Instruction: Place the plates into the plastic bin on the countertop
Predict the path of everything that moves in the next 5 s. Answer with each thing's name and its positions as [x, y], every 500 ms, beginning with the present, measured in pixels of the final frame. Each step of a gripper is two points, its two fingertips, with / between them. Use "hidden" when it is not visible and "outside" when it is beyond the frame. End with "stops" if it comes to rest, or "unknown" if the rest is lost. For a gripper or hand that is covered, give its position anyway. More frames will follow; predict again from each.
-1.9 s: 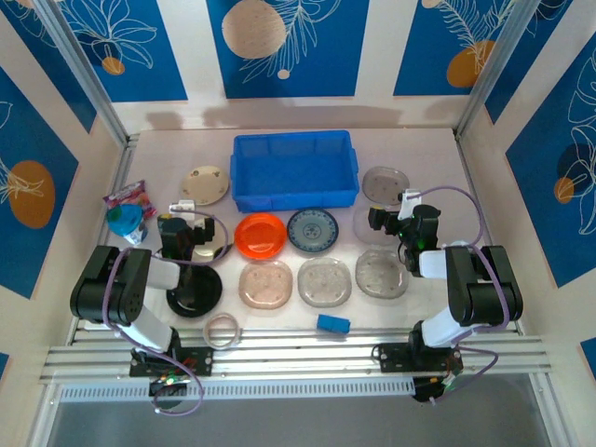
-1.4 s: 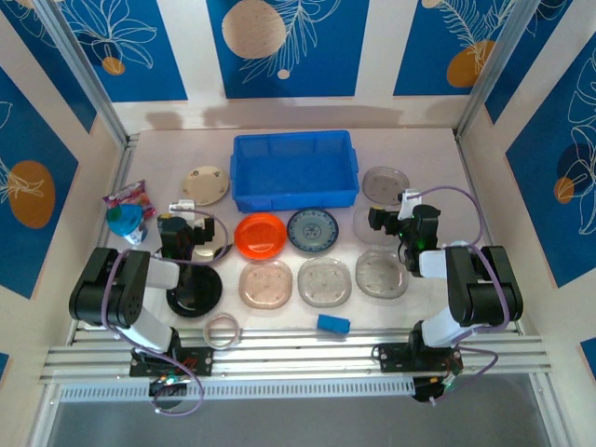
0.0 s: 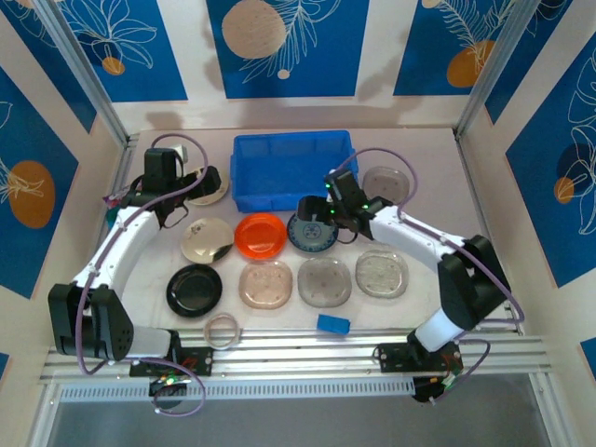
cream plate with small markings: [205, 185] [205, 185] [205, 185] [205, 185] [205, 185] [205, 185] [205, 185] [205, 185] [206, 182] [200, 174] [207, 162]
robot's left gripper: [182, 186]/[213, 177] [174, 187]/[203, 179] [167, 192]/[182, 183] [176, 199]/[184, 192] [181, 203]/[188, 196] [182, 202]/[187, 196] [183, 202]/[188, 196] [184, 200]/[189, 195] [187, 194]/[189, 192] [182, 189]/[183, 188] [174, 168]/[175, 167]
robot's right gripper: [305, 209]/[333, 213] [280, 193]/[306, 195] [276, 194]/[302, 196] [279, 193]/[304, 196] [281, 192]/[305, 197] [281, 192]/[305, 197] [281, 193]/[305, 198] [281, 194]/[305, 199] [281, 195]/[305, 200] [280, 195]/[304, 200] [278, 181]/[301, 184]

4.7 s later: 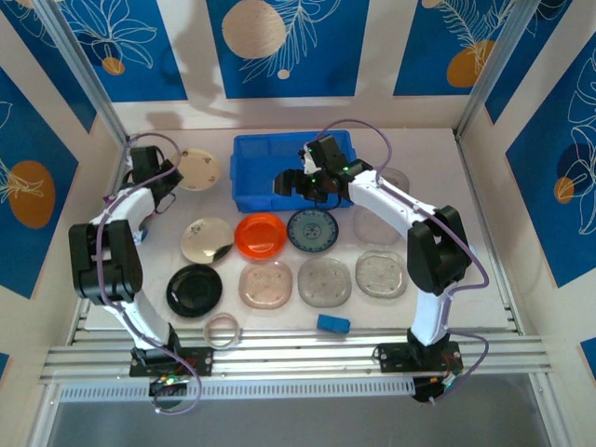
cream plate with small markings: [196, 170] [221, 161] [264, 169] [267, 178] [268, 174] [271, 164] [273, 159] [271, 170] [264, 174] stops
robot's left gripper: [173, 177]/[173, 177] [197, 161]/[197, 161] [241, 166]/[241, 166] [241, 175]/[242, 175] [242, 174]/[242, 174] [231, 176]/[248, 170] [214, 183]/[239, 175] [215, 184]/[239, 176] [215, 186]/[239, 177] [214, 186]/[239, 177] [215, 179]/[241, 170]
robot's right gripper: [278, 190]/[302, 194] [284, 172]/[307, 175] [290, 164]/[306, 167] [292, 166]/[304, 169] [291, 174]/[294, 174] [293, 171]/[293, 171] [297, 158]/[297, 158] [290, 168]/[290, 169] [286, 173]/[286, 173] [283, 175]/[293, 179] [291, 150]/[302, 154]

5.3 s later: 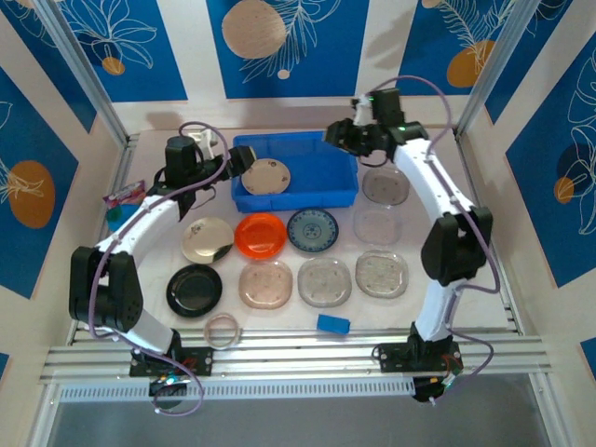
smoky gray translucent plate: [386, 185] [386, 185] [386, 185] [386, 185] [386, 185] [386, 182] [395, 170] [361, 170] [323, 171] [315, 167] [308, 162]
robot's left gripper: [232, 164]/[253, 155] [255, 160]/[276, 154] [258, 166]/[279, 162] [259, 168]/[280, 163] [262, 173]/[283, 169] [265, 177]/[286, 172] [265, 177]/[287, 172] [268, 177]/[286, 171] [278, 171]/[287, 168] [280, 174]/[288, 171] [283, 171]/[283, 171]
robot's right gripper: [326, 139]/[335, 143] [398, 169]/[406, 177] [407, 191]/[413, 197] [408, 194]/[414, 201] [404, 197]/[410, 203] [404, 198]/[404, 198] [410, 191]/[410, 191] [391, 166]/[392, 167] [345, 183]/[346, 183] [332, 179]/[332, 179] [327, 175]/[334, 177]

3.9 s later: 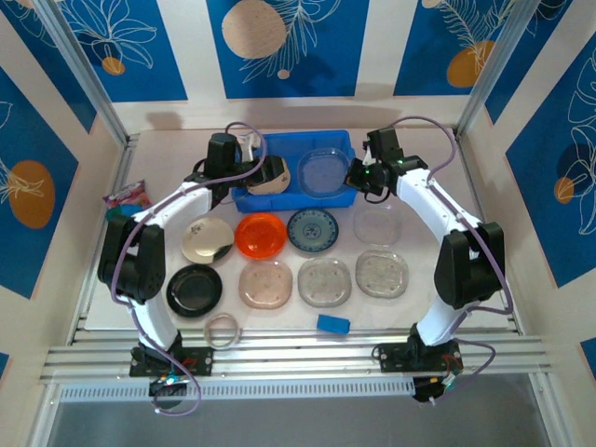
smoky gray translucent plate: [324, 172] [317, 168] [309, 163] [302, 158] [306, 168] [312, 170] [319, 173] stops
robot's left gripper: [277, 171]/[286, 167] [280, 174]/[289, 171] [284, 171]/[284, 171] [282, 159]/[283, 159] [290, 169]/[291, 169] [303, 169]/[303, 169] [303, 175]/[306, 174] [299, 171]/[311, 167] [292, 167]/[314, 162] [267, 139]/[297, 135] [271, 183]/[299, 183]
robot's right gripper: [350, 181]/[351, 181] [333, 180]/[333, 180] [330, 176]/[331, 176] [342, 161]/[361, 169] [360, 169]/[379, 179] [362, 175]/[380, 185] [362, 175]/[380, 185] [361, 177]/[380, 187] [364, 176]/[383, 186] [381, 176]/[398, 187] [400, 212]/[415, 224]

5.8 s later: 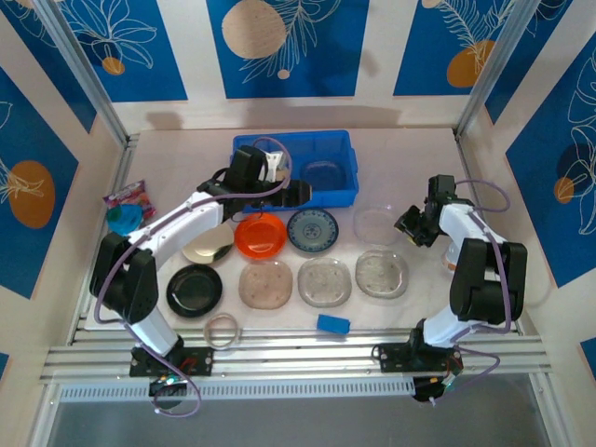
clear plastic plate: [377, 224] [377, 224] [377, 222] [378, 219] [385, 206] [373, 189] [332, 189] [329, 188] [324, 179] [313, 160] [309, 156]
robot's left gripper: [284, 195]/[309, 194] [289, 197]/[313, 195] [290, 198]/[314, 196] [291, 200]/[314, 197] [292, 189]/[316, 187] [295, 185]/[318, 183] [298, 188]/[317, 186] [306, 187]/[309, 186] [304, 179]/[305, 179] [286, 156]/[286, 156] [290, 152]/[291, 152]
robot's right gripper: [400, 230]/[409, 237] [398, 234]/[405, 240] [396, 236]/[401, 241] [396, 234]/[396, 234] [412, 225]/[412, 225] [391, 202]/[392, 202] [359, 200]/[359, 200] [353, 200]/[353, 201] [342, 186]/[352, 191] [369, 162]/[384, 172] [377, 166]/[392, 177]

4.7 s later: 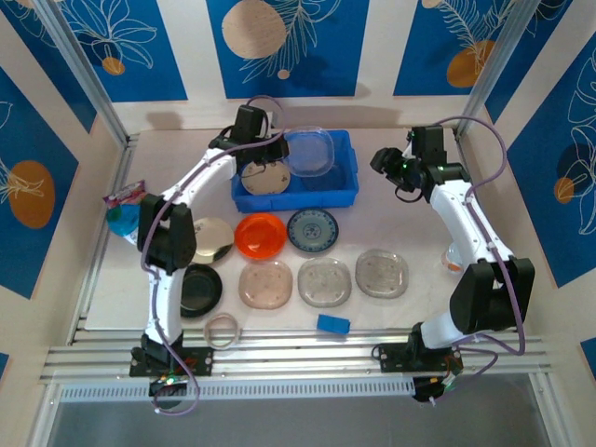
clear plastic plate: [307, 152] [310, 158] [313, 166] [315, 166] [320, 169] [323, 173] stops
robot's left gripper: [287, 151]/[288, 151] [291, 155]/[291, 154] [294, 166]/[294, 166] [297, 164]/[298, 164] [298, 167]/[303, 165] [294, 168]/[308, 163] [283, 158]/[304, 154] [240, 203]/[264, 201] [199, 222]/[225, 215] [195, 228]/[219, 219] [199, 232]/[219, 220]
robot's right gripper: [376, 163]/[391, 173] [378, 168]/[392, 178] [377, 172]/[391, 182] [374, 174]/[388, 184] [370, 175]/[384, 185] [371, 174]/[385, 184] [360, 183]/[375, 190] [326, 224]/[343, 226] [307, 231]/[323, 231] [259, 256]/[270, 253] [238, 259]/[247, 257]

